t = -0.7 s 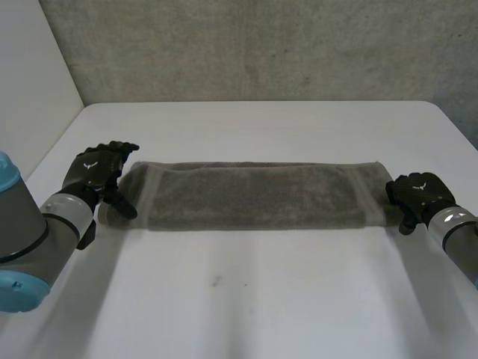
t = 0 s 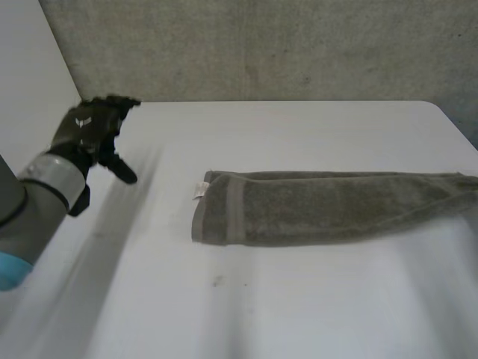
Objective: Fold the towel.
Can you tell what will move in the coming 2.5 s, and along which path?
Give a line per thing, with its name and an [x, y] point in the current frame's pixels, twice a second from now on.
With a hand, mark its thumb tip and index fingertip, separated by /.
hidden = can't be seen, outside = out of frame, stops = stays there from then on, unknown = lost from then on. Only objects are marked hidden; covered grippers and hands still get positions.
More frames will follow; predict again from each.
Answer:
gray towel: [327, 206] [272, 207] [271, 207] [262, 208] [252, 209] [246, 210]
left robot hand: [134, 180]/[139, 102] [164, 155]/[173, 74] [186, 192]/[199, 119] [186, 190]/[201, 116] [181, 179]/[196, 102] [169, 169]/[175, 92]
right robot hand: outside [217, 196]/[206, 179] [310, 240]/[282, 188] [298, 219]/[274, 176] [259, 182]/[246, 159] [244, 232]/[209, 172]

